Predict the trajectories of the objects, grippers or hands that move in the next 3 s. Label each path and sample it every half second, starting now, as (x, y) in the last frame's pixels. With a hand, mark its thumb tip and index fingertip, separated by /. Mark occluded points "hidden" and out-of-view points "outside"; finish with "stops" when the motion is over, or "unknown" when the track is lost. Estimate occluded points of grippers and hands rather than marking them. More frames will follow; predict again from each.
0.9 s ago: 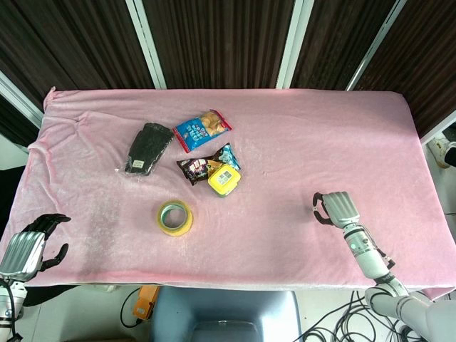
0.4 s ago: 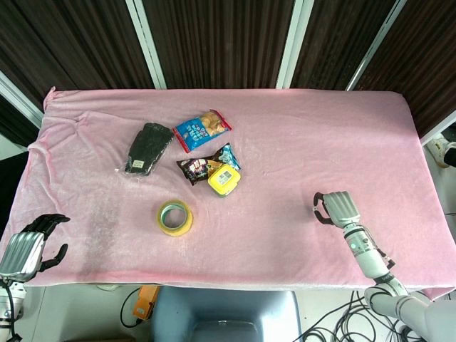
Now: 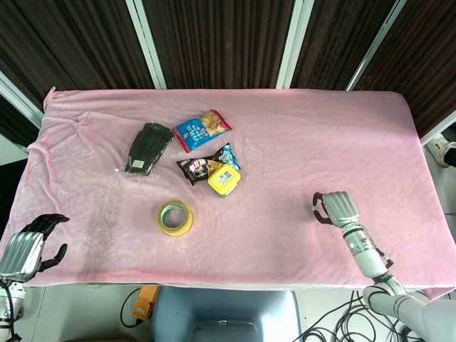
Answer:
small white die: (314, 208) (314, 209) (309, 204) (273, 202) (246, 195) (237, 188) (237, 188)
right hand: (315, 211)/(314, 205) (313, 212)/(314, 207) (309, 207)/(309, 201) (307, 210)/(306, 183) (316, 215)/(316, 184) (336, 225)/(339, 199) (351, 242)/(359, 201)

